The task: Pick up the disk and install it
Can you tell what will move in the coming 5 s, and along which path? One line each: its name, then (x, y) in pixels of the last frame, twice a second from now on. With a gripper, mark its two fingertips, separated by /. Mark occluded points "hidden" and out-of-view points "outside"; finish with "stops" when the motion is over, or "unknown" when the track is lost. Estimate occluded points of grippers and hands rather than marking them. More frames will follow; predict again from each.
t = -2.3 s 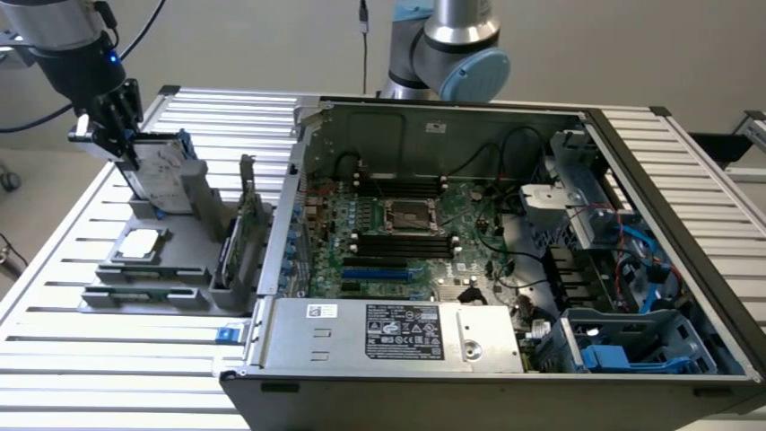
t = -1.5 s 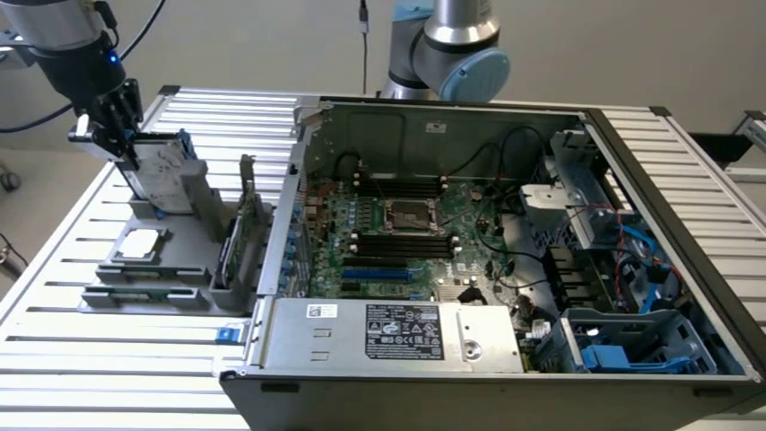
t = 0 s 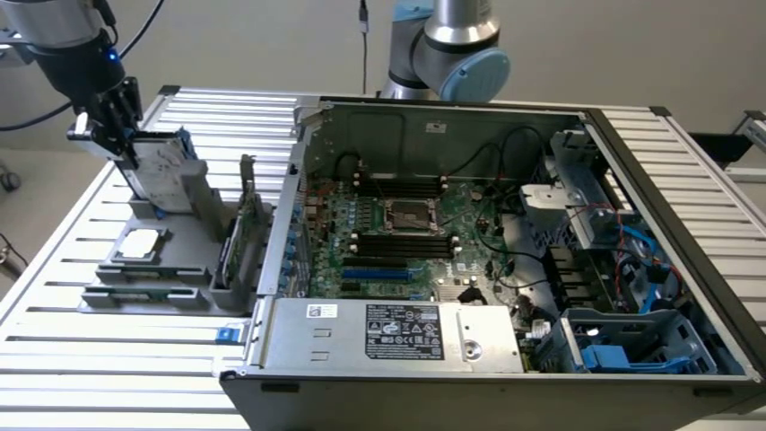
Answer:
hard disk in blue caddy: (169, 174) (164, 165) (159, 157) (152, 142) (145, 128) (138, 113) (134, 98) (135, 82) (144, 65) (159, 58) (175, 54)
gripper: (138, 158)/(132, 169) (135, 152)/(129, 163) (129, 140)/(122, 151) (122, 126)/(115, 137) (114, 111)/(107, 122) (107, 96)/(99, 106) (100, 79)/(92, 89) (105, 61)/(96, 71) (114, 44)/(106, 54) (126, 32)/(118, 42) (144, 32)/(136, 42)

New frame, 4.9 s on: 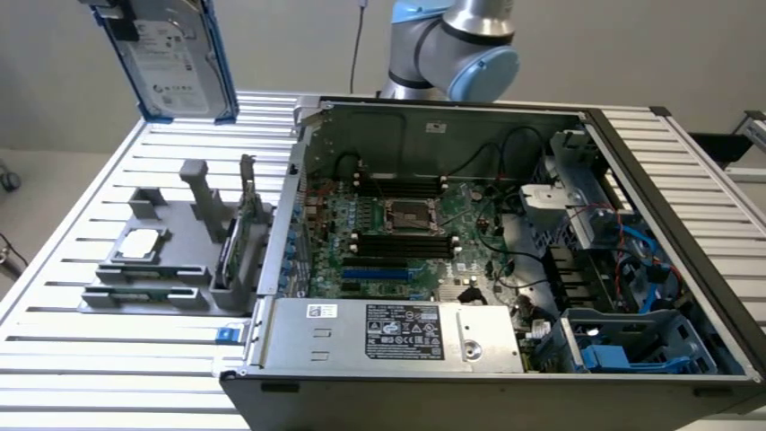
hard disk in blue caddy: (171, 54) (190, 55) (209, 56) (228, 57) (247, 57) (268, 59) (289, 61) (310, 63) (332, 67) (356, 73) (380, 79)
gripper: (140, 32)/(132, 42) (158, 33)/(151, 43) (177, 34)/(171, 44) (197, 35)/(191, 45) (217, 36)/(212, 46) (238, 37)/(233, 48) (259, 39)/(255, 49) (280, 41)/(278, 52) (302, 45)/(300, 56) (329, 50)/(328, 62) (350, 55)/(350, 67)

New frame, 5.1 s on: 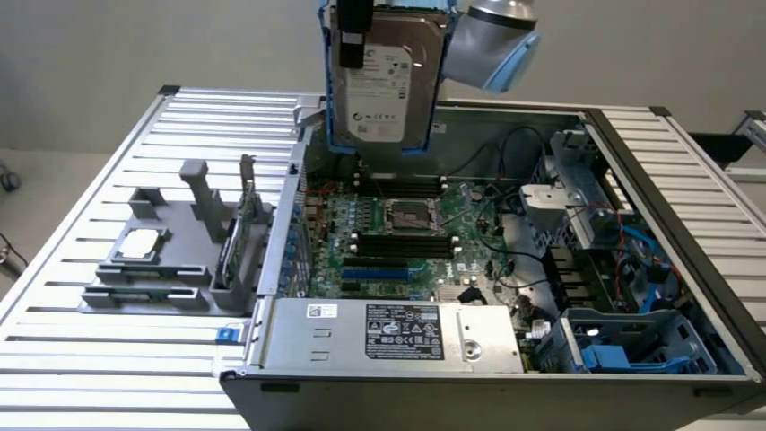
hard disk in blue caddy: (385, 80) (407, 86) (428, 92) (449, 99) (468, 107) (485, 115) (504, 124) (524, 133) (543, 145) (561, 157) (580, 169)
gripper: (354, 56)/(354, 68) (375, 61)/(376, 73) (397, 66)/(399, 79) (417, 72)/(420, 86) (434, 80)/(437, 94) (449, 88)/(453, 103) (465, 96)/(470, 112) (483, 105)/(489, 122) (502, 114)/(510, 132) (524, 123)/(532, 142) (543, 133)/(553, 153)

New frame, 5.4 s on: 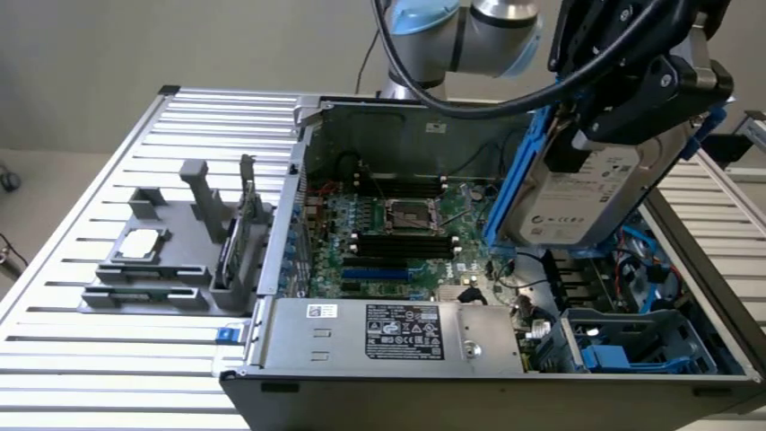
hard disk in blue caddy: (595, 178) (616, 192) (637, 205) (659, 219) (686, 232) (706, 241) (714, 249) (709, 256) (700, 264) (691, 271) (689, 273)
gripper: (551, 148)/(562, 169) (566, 164)/(578, 187) (593, 176)/(607, 201) (625, 187)/(641, 213) (658, 197)/(676, 224) (685, 206)/(705, 233) (687, 216)/(706, 242) (679, 225)/(698, 251) (673, 235)/(691, 261) (668, 241)/(685, 268) (668, 241)/(685, 268)

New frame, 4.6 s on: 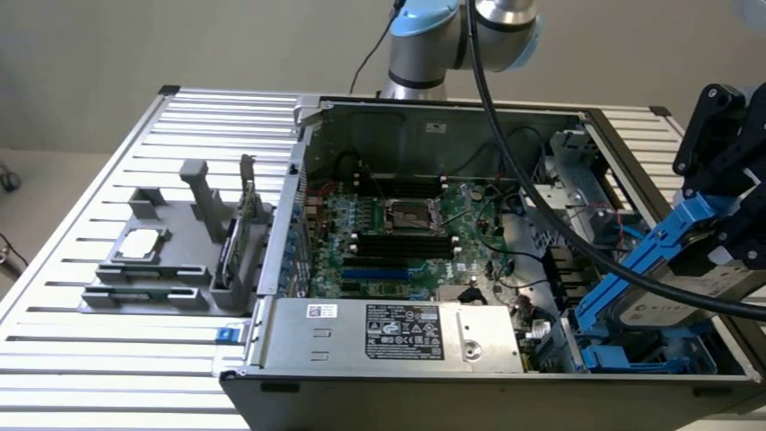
hard disk in blue caddy: (689, 273) (689, 273) (689, 273) (688, 274) (686, 276) (681, 276) (680, 279) (679, 282) (676, 283) (673, 285) (670, 286)
gripper: (668, 241)/(685, 268) (668, 241)/(685, 268) (668, 241)/(685, 268) (666, 242)/(683, 269) (662, 244)/(679, 270) (658, 244)/(675, 270) (658, 246)/(675, 272) (658, 249)/(674, 275) (655, 249)/(671, 275) (651, 251)/(666, 276) (647, 253)/(663, 278)

